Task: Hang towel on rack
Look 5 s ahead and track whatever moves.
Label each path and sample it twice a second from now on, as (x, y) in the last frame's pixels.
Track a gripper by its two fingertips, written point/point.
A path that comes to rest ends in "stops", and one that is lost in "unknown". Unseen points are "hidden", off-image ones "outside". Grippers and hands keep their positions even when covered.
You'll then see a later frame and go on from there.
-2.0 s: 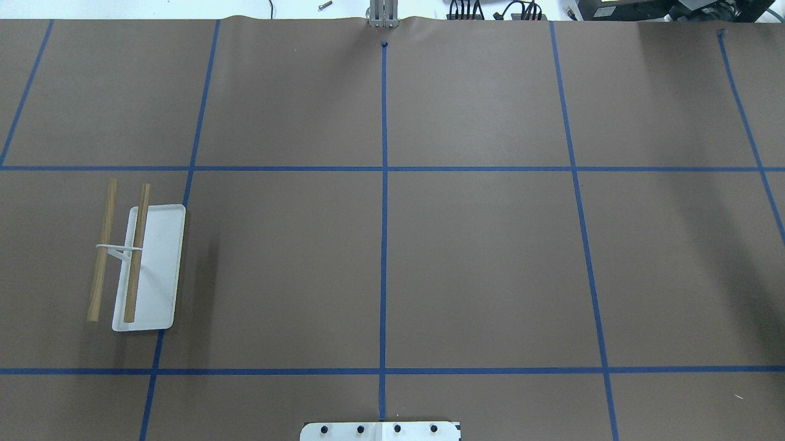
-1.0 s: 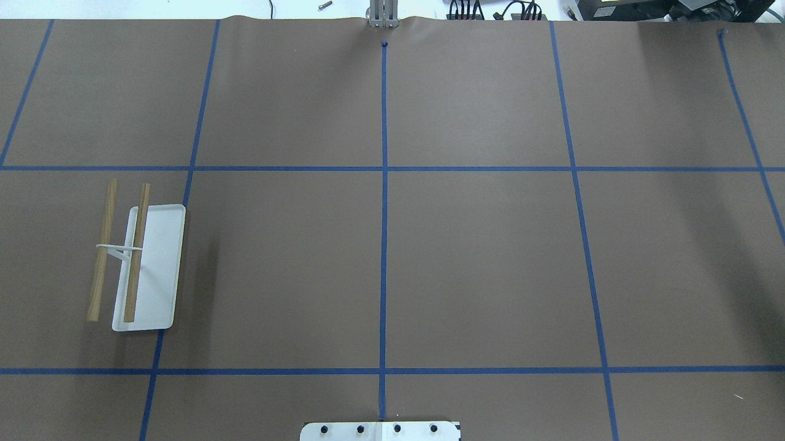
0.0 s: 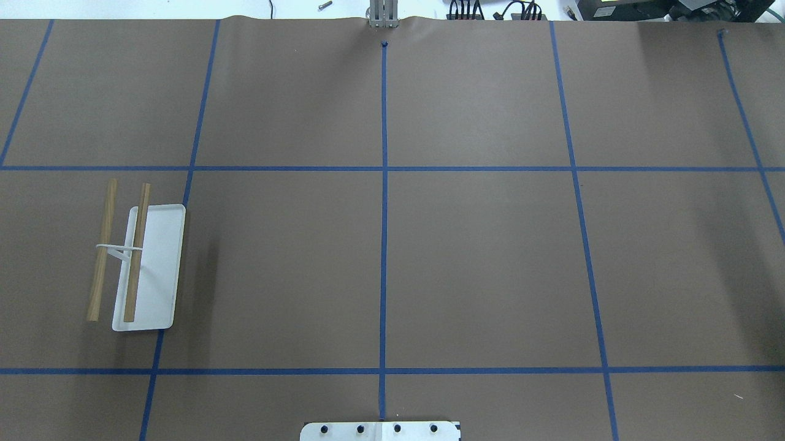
robot's left gripper: outside outside outside outside outside outside outside outside outside outside outside/(15, 70)
robot's right gripper: outside outside outside outside outside outside outside outside outside outside (769, 136)/(770, 136)

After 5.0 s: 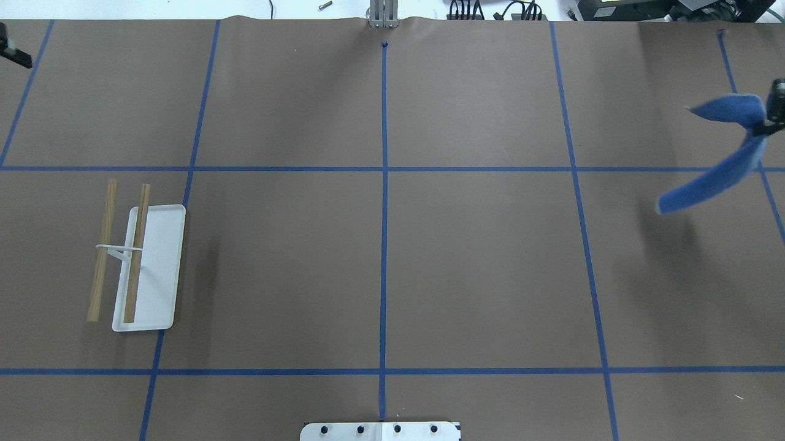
blue towel: (726, 152) (579, 127) (479, 130) (440, 126) (421, 124) (410, 127) (399, 132) (401, 132) (400, 132) (319, 156) (250, 165)
robot's left gripper: outside/(26, 67) (129, 94)/(167, 51) (234, 115)/(263, 63) (293, 129)/(315, 73) (324, 140)/(341, 84) (326, 150)/(345, 96) (333, 155)/(350, 100) (344, 143)/(352, 116) (348, 130)/(348, 128) (307, 129)/(308, 128) (254, 131)/(255, 131)
robot's right gripper: (757, 132)/(759, 133) (596, 104)/(597, 104) (501, 104)/(503, 105) (458, 93)/(459, 94) (439, 89)/(440, 90) (427, 91)/(428, 92) (417, 97)/(418, 99) (412, 99)/(413, 101) (410, 91)/(420, 100) (414, 71)/(458, 107) (431, 67)/(481, 103)

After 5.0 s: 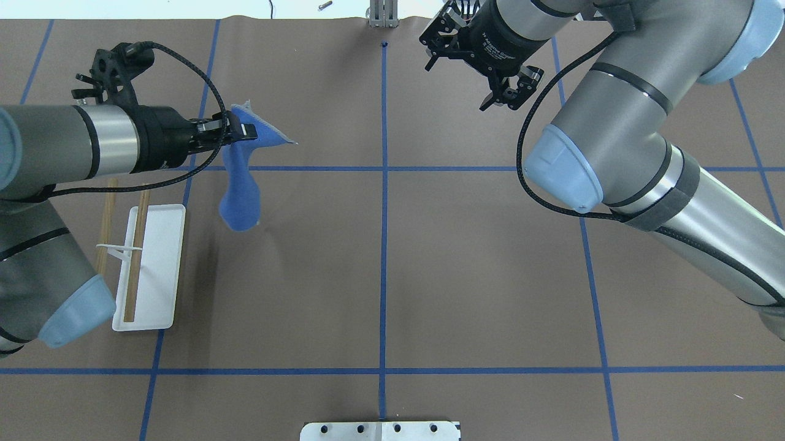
blue towel: (245, 165) (239, 216) (173, 249) (138, 256) (125, 254) (112, 251) (110, 252) (128, 258) stops
robot's left gripper: (252, 133)/(253, 132) (219, 174)/(220, 174) (143, 216)/(144, 216) (71, 217)/(72, 217) (40, 213)/(40, 213) (32, 213)/(40, 212) (9, 213)/(29, 210) outside outside outside outside
robot's right gripper: (433, 67)/(482, 103) (454, 69)/(504, 100) (461, 73)/(511, 103) (461, 73)/(510, 103) (461, 73)/(511, 103) (461, 73)/(511, 103) (462, 71)/(512, 101) (467, 69)/(517, 99) (511, 66)/(562, 92) (606, 84)/(660, 96) (722, 118)/(777, 115)

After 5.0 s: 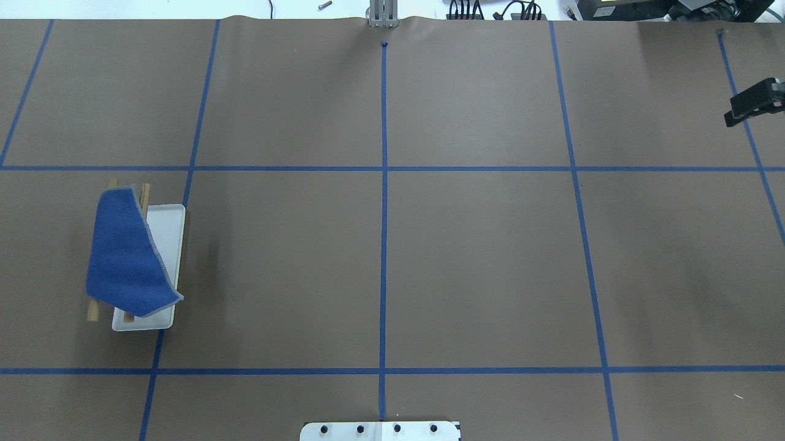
robot's right gripper: (729, 122)/(784, 118) (783, 172)/outside outside outside outside outside outside outside outside outside outside

